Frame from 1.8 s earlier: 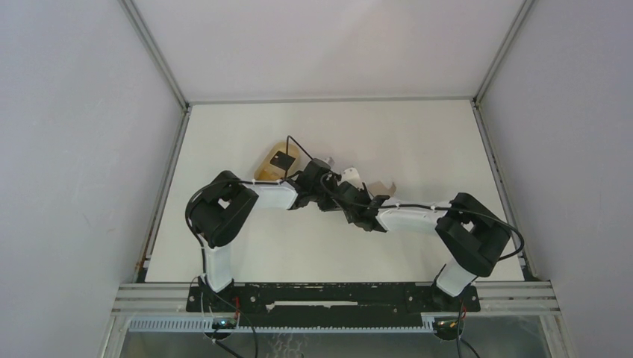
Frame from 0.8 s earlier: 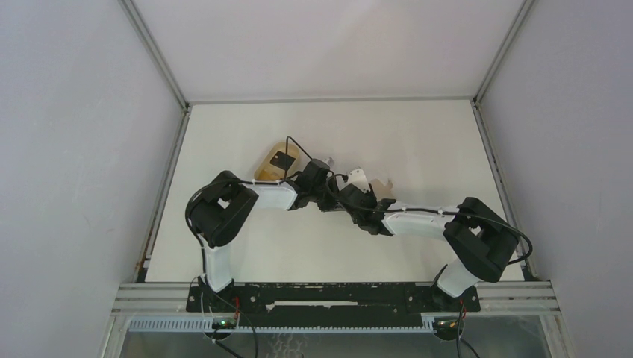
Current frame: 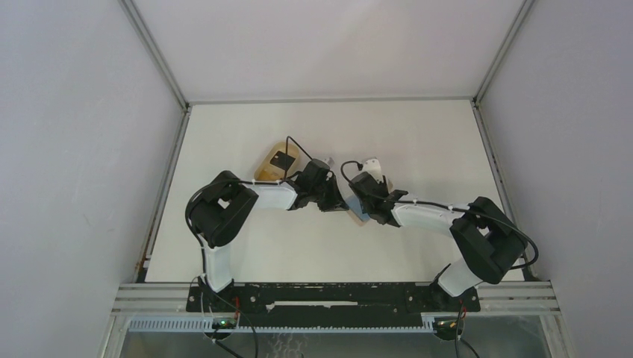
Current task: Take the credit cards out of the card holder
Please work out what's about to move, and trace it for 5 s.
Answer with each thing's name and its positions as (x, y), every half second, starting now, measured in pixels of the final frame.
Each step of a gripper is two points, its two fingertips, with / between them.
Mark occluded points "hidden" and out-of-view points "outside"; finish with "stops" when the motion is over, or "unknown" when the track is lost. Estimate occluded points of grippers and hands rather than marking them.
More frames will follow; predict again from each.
tan card holder with blue sleeves: (368, 200) (368, 200) (368, 200) (368, 200) (368, 200) (367, 200) (364, 203) (361, 205) stops
robot's left gripper: (347, 209)/(347, 209) (347, 209)/(347, 209) (347, 209)/(347, 209) (347, 209)/(347, 209) (347, 209)/(347, 209) (347, 209)/(347, 209) (347, 209)/(347, 209) (337, 213)/(337, 213) (338, 200)/(338, 200) (344, 200)/(344, 200) (342, 198)/(350, 194)
robot's right gripper: (370, 201)/(381, 198) (370, 186)/(390, 184) (359, 195)/(378, 189) (362, 196)/(381, 192) (356, 195)/(373, 191) (356, 199)/(372, 196) (358, 202)/(372, 199) (352, 204)/(365, 202) stops

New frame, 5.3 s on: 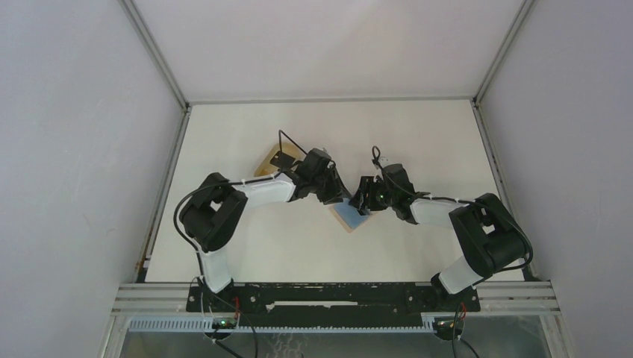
black credit card: hidden hidden hidden (357, 208) (348, 206) (328, 214) (292, 180) (279, 155) (278, 151) (281, 160) (279, 160)
robot's left gripper: (343, 199)/(350, 195) (345, 197)/(349, 195) (349, 194)/(349, 194) (349, 195)/(349, 195) (339, 194)/(339, 194) (326, 200)/(326, 200) (284, 166)/(284, 166) (263, 137)/(263, 137) (270, 149)/(270, 149) (265, 160)/(274, 149) (267, 142)/(284, 131)
robot's right gripper: (350, 203)/(362, 203) (350, 203)/(362, 203) (350, 203)/(362, 202) (356, 205)/(368, 206) (359, 204)/(371, 206) (359, 204)/(370, 206) (357, 202)/(370, 204) (362, 173)/(376, 173) (366, 177)/(381, 178) (368, 180)/(383, 181) (366, 194)/(383, 195)

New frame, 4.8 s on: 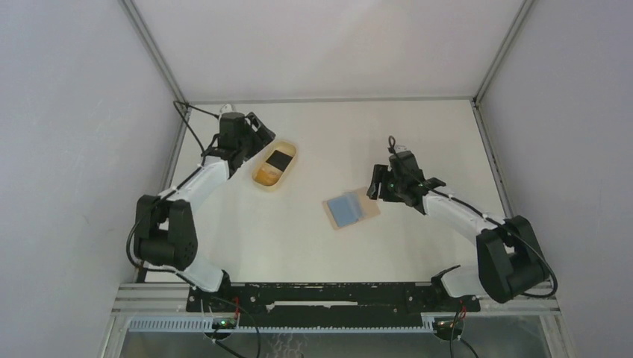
tan card holder with blue sleeves: (351, 209) (351, 209) (351, 207) (354, 207) (355, 207) (351, 210) (347, 213) (348, 212) (346, 212) (341, 194) (333, 188)
robot's left gripper: (258, 147)/(273, 135) (295, 188)/(313, 181) (319, 207)/(335, 200) (328, 209)/(342, 200) (338, 194)/(341, 192) (331, 209)/(336, 206) (318, 222)/(329, 216) (324, 218)/(333, 212) (324, 220)/(324, 220) (325, 201)/(325, 201) (319, 177)/(319, 177)
robot's right gripper: (369, 193)/(385, 194) (370, 196)/(382, 196) (375, 197)/(375, 197) (375, 197)/(375, 197) (373, 199)/(373, 199) (373, 201)/(373, 201) (373, 204)/(373, 204) (373, 207)/(373, 207) (371, 207)/(371, 207) (366, 197)/(379, 199) (367, 190)/(382, 192)

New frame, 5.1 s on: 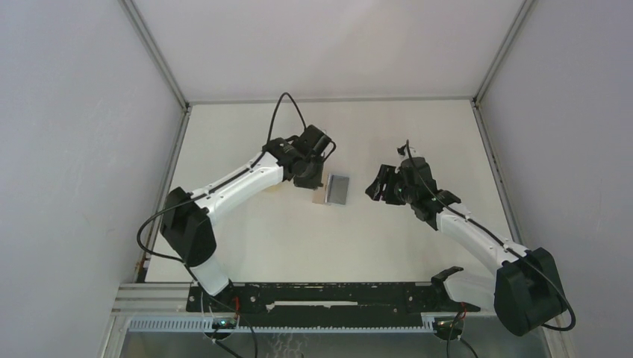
tan card holder with blue sleeves: (330, 189) (359, 173) (357, 212) (353, 219) (346, 204) (341, 212) (341, 213) (339, 212) (337, 212) (336, 210) (333, 207)
robot's left gripper: (315, 186)/(315, 186) (346, 171)/(346, 171) (333, 220)/(333, 220) (330, 221)/(330, 221) (325, 205)/(325, 205) (319, 214)/(319, 214) (317, 217)/(317, 217) (316, 218)/(316, 218) stops
robot's right gripper: (367, 191)/(381, 193) (370, 187)/(384, 188) (382, 182)/(397, 185) (342, 203)/(353, 199) (342, 211)/(354, 210) (343, 220)/(359, 214) (344, 225)/(360, 217) (344, 224)/(359, 217) (345, 229)/(360, 220) (346, 222)/(361, 213) (341, 212)/(355, 202)

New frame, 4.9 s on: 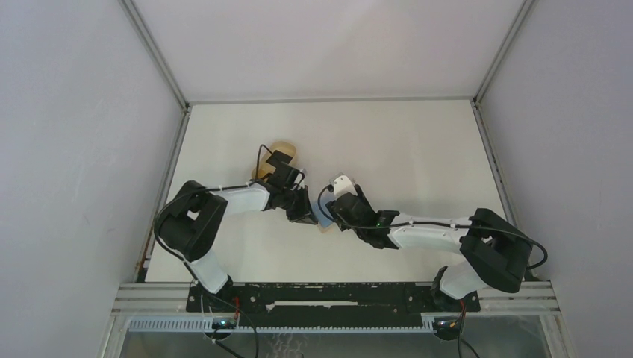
tan card holder with blue sleeves: (333, 208) (331, 204) (325, 201) (319, 198) (318, 197) stops
robot's left gripper: (317, 222)/(317, 222) (317, 222)/(317, 222) (316, 224)/(316, 224) (312, 217)/(312, 217) (307, 206)/(309, 205) (310, 208)/(310, 208) stops
robot's right gripper: (341, 212)/(356, 203) (339, 205)/(354, 196) (328, 193)/(342, 186) (334, 194)/(345, 191) (326, 195)/(334, 194) (327, 194)/(335, 194) (325, 193)/(333, 194) (328, 187)/(336, 187) (324, 186)/(332, 186) (321, 186)/(328, 187) (323, 186)/(323, 186)

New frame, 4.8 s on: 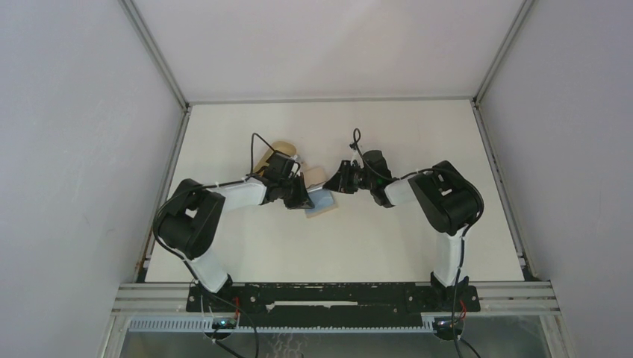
tan card holder with blue sleeves: (318, 192) (317, 195) (323, 201) (329, 208) (332, 212) (334, 215) (331, 219) stops
robot's left gripper: (313, 206)/(313, 206) (312, 207)/(312, 207) (292, 193)/(310, 186) (301, 198)/(318, 192) (312, 193)/(318, 192) (317, 190)/(317, 190) (316, 191)/(316, 191) (312, 193)/(314, 192) (310, 205)/(314, 205) (312, 211)/(312, 211) (314, 209)/(314, 209)
robot's right gripper: (323, 186)/(325, 187) (323, 188)/(323, 188) (336, 199)/(336, 199) (337, 198)/(337, 198) (336, 202)/(336, 202) (336, 205)/(336, 205) (337, 208)/(337, 208) (339, 202)/(349, 202) (321, 217)/(335, 209) (324, 228)/(334, 218) (324, 229)/(332, 218)

